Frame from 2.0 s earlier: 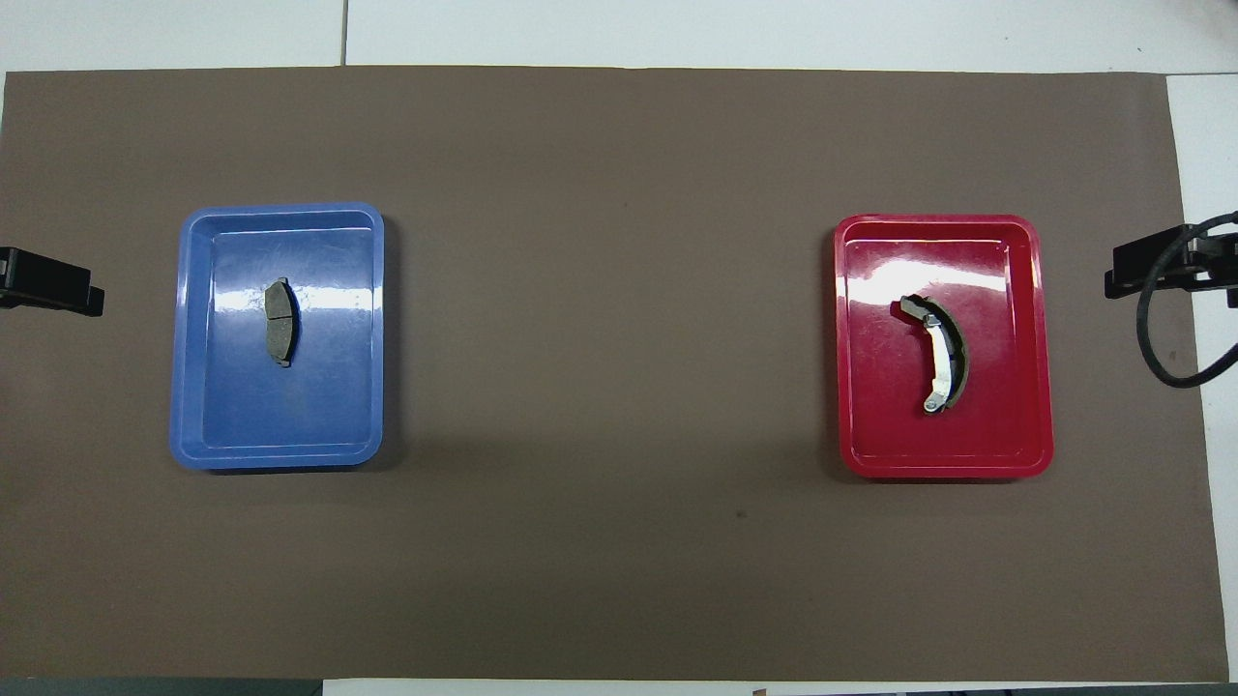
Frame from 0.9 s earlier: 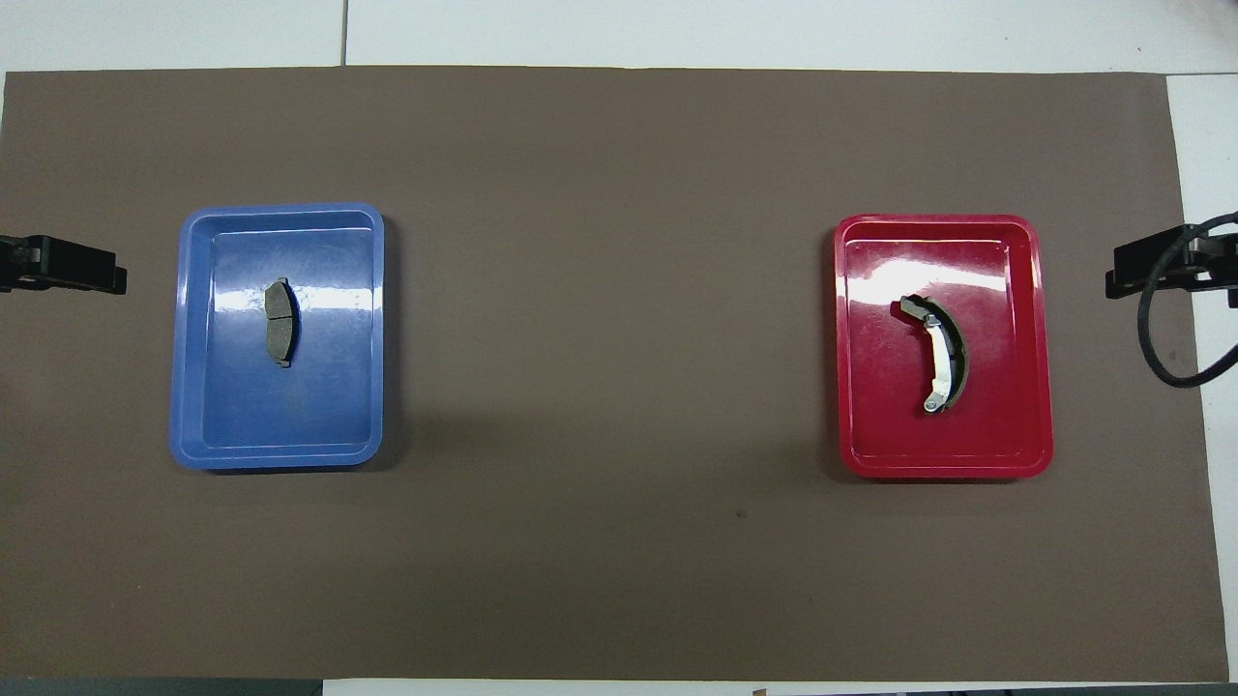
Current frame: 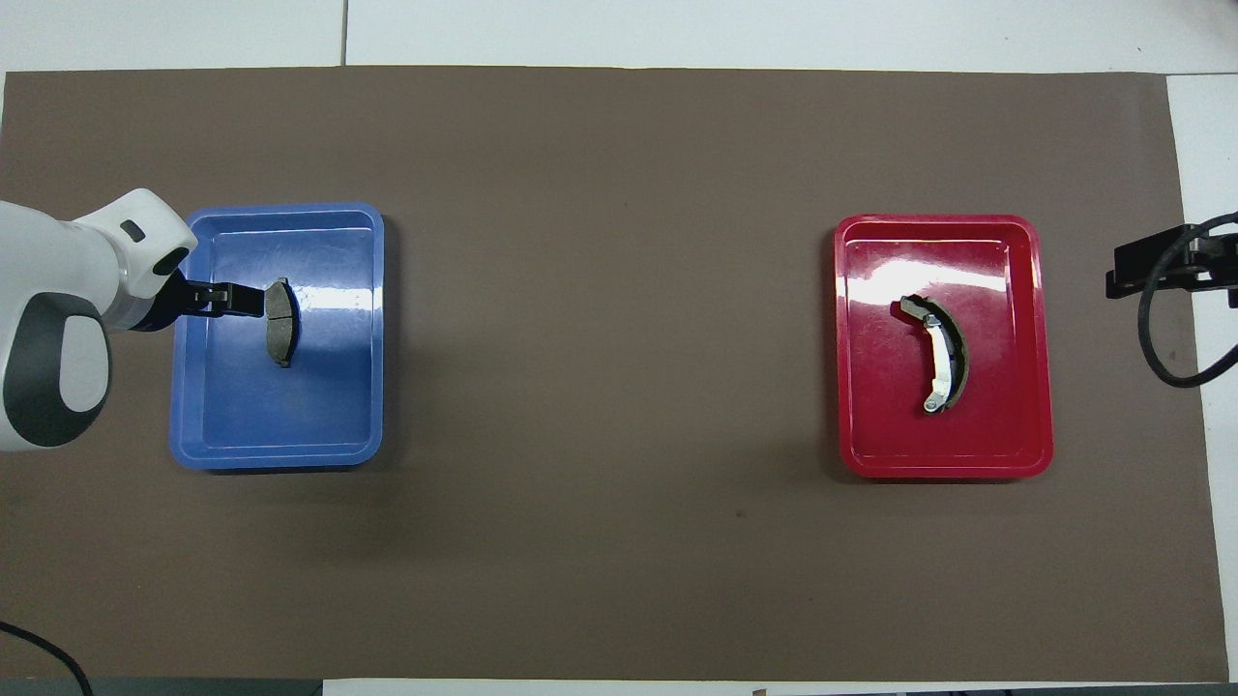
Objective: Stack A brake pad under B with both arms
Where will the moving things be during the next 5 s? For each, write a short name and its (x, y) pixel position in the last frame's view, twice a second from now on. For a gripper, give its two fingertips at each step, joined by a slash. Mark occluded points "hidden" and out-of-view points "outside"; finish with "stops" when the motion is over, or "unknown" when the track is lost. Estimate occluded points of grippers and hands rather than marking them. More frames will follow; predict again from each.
small grey brake pad: (281, 321) (281, 321) (281, 321) (277, 325) (427, 305) (559, 316) (586, 324) stops
curved brake shoe: (938, 352) (938, 352) (938, 352) (938, 352) (938, 352) (938, 352) (938, 352) (938, 352) (935, 353) (912, 339) (825, 307)
left gripper: (263, 294)/(261, 313) (299, 307)/(271, 311) (302, 313)/(265, 315) (296, 313)/(261, 317) (450, 291)/(414, 297) (586, 303)/(544, 310) (613, 314)/(571, 322) (612, 296)/(569, 307) (428, 270)/(407, 286) (228, 254)/(222, 274) (83, 257)/(83, 278)
right gripper: (1107, 275)/(1107, 296) (1107, 275)/(1107, 296) (1107, 275)/(1107, 296) (1108, 275)/(1108, 296) (1068, 273)/(1068, 294) (951, 321)/(964, 335) (923, 348)/(964, 352) (924, 355)/(962, 352) (923, 356)/(959, 351) (903, 340)/(938, 333) (816, 308)/(851, 300)

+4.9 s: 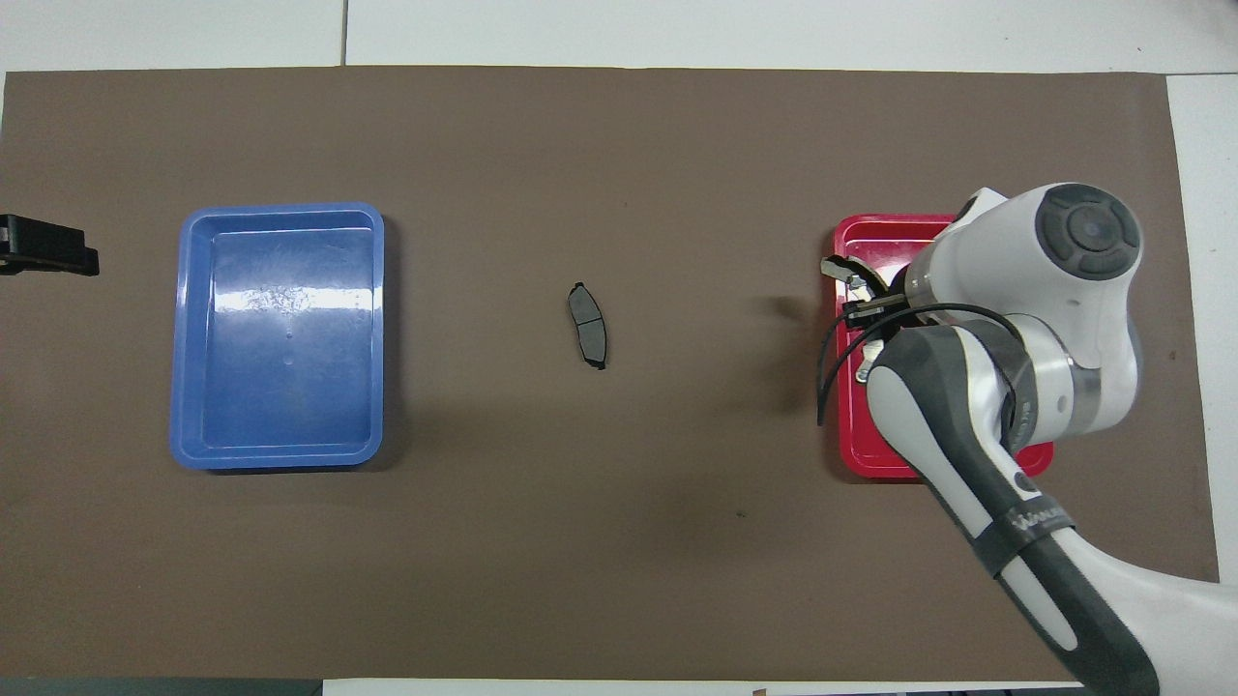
curved brake shoe: (865, 317) (722, 283) (647, 301) (605, 315) (592, 319) stops
left gripper: (97, 251)/(97, 273) (49, 270)/(47, 294) (60, 277)/(58, 300) (72, 280)/(70, 304) (86, 288)/(84, 311) stops
right gripper: (857, 317)/(892, 309) (710, 285)/(747, 277) (634, 303)/(671, 295) (592, 317)/(628, 310) (579, 321)/(616, 313) (576, 318)/(613, 310) (577, 317)/(616, 309) (574, 313)/(618, 305) (659, 244)/(692, 248) (855, 181)/(866, 200) (1046, 240)/(1048, 262)

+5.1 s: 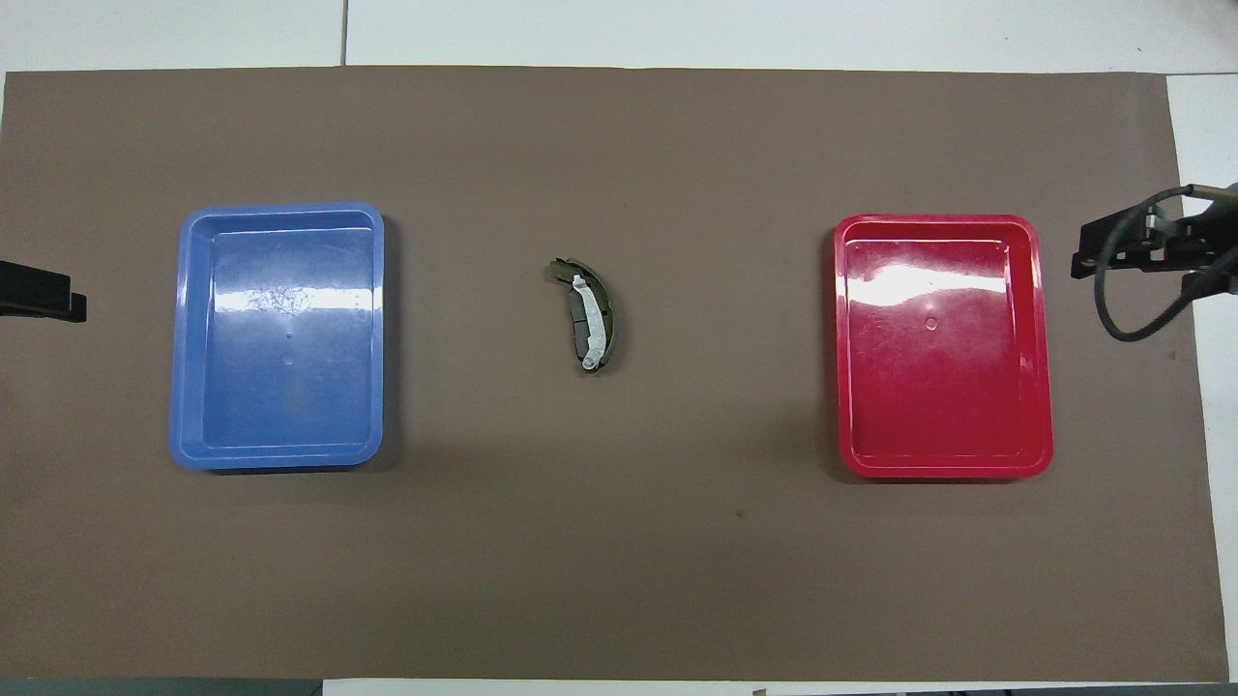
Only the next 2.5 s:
right gripper: (1074, 255)/(1074, 276) (1117, 282)/(1117, 303) (1126, 286)/(1126, 307) (1126, 281)/(1126, 304) (1079, 271)/(1079, 294) (1081, 274)/(1081, 297)

